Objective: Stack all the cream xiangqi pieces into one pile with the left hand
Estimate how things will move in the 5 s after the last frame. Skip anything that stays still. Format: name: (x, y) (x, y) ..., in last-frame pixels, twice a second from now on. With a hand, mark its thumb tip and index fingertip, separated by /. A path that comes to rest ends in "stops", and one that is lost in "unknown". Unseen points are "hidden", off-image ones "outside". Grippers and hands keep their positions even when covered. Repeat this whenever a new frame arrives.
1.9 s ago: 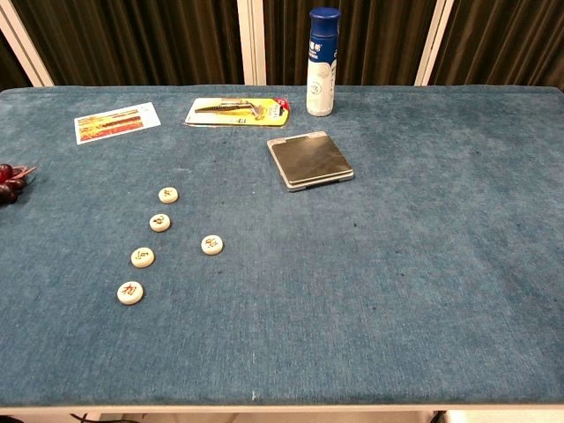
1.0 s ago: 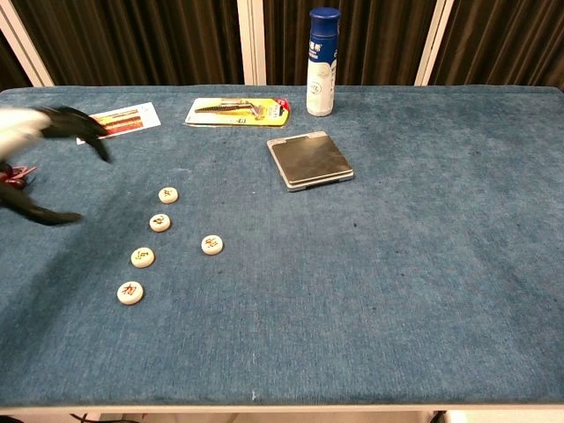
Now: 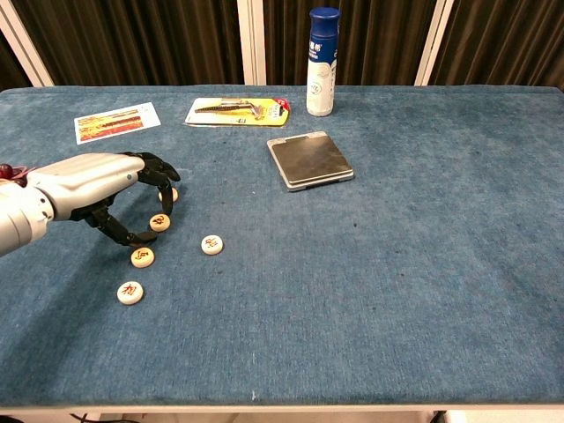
cream xiangqi piece: (159, 223) (161, 205) (163, 191) stops
white and black robot hand: (155, 235)/(167, 212) (157, 217)/(166, 195) (161, 201)/(166, 182) (165, 194)/(169, 177) (164, 195)/(169, 179) (162, 197)/(168, 181) (162, 200)/(178, 161) (126, 213)/(149, 166) (116, 252)/(139, 212) (138, 270)/(153, 237) (139, 269)/(149, 244)

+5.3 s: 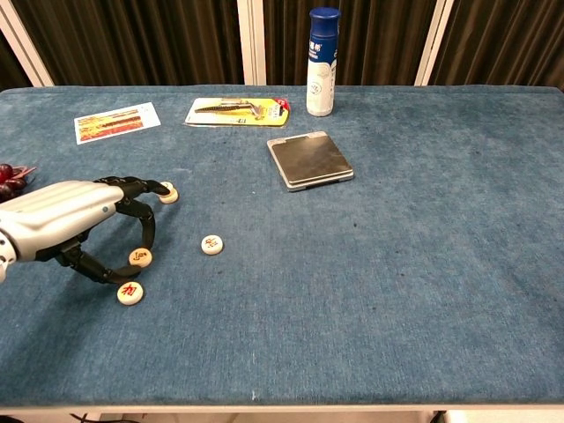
cream xiangqi piece: (140, 258) (148, 206) (164, 178) (161, 182) (159, 183) (159, 183) hidden hidden hidden hidden (159, 183)
cream xiangqi piece: (211, 245) (211, 245) (211, 245) (211, 245) (211, 245) (211, 245) (211, 245) (211, 245) (211, 245) (192, 214) (165, 171)
white and black robot hand: (139, 269)/(147, 248) (147, 216)/(154, 195) (166, 185)/(169, 169) (163, 188)/(166, 173) (161, 189)/(165, 174) (165, 187)/(171, 171) (187, 217)/(195, 192) (207, 254)/(216, 225) (209, 256)/(216, 233) (191, 223)/(195, 204) (166, 178)/(166, 162)

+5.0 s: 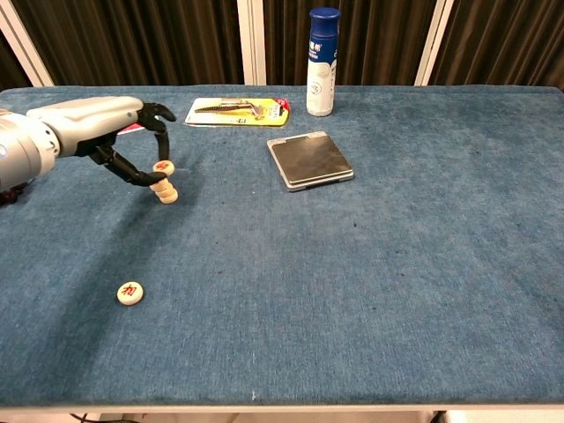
cream xiangqi piece: (163, 168) (160, 174) (158, 176) stops
white and black robot hand: (165, 175)/(164, 160) (162, 180)/(160, 165) (160, 182)/(158, 167) (159, 183)/(158, 168) (152, 180)/(153, 164) (121, 187)/(133, 158) (102, 279)/(124, 234) (119, 314)/(134, 271) (125, 310)/(133, 278) (127, 307)/(134, 279) (127, 296)/(133, 270)

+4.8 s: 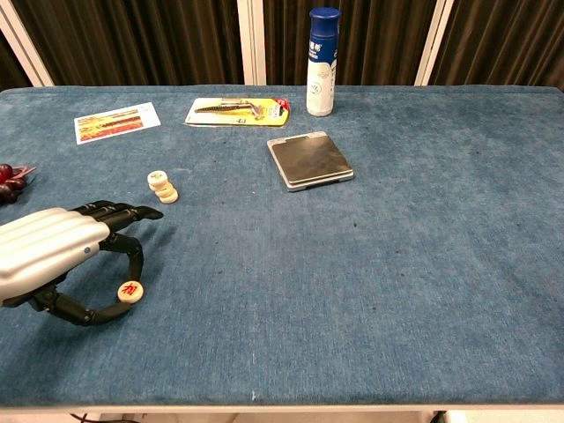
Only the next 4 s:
cream xiangqi piece: (130, 292) (129, 267) (146, 169) (154, 168) (153, 170) (152, 171) (155, 172) stops
white and black robot hand: (128, 306)/(134, 280) (125, 281)/(131, 254) (146, 179)/(146, 160) (155, 175)/(153, 159) (154, 177)/(151, 161) (151, 178)/(151, 162) (153, 178)/(155, 164) (138, 168)/(150, 134) outside

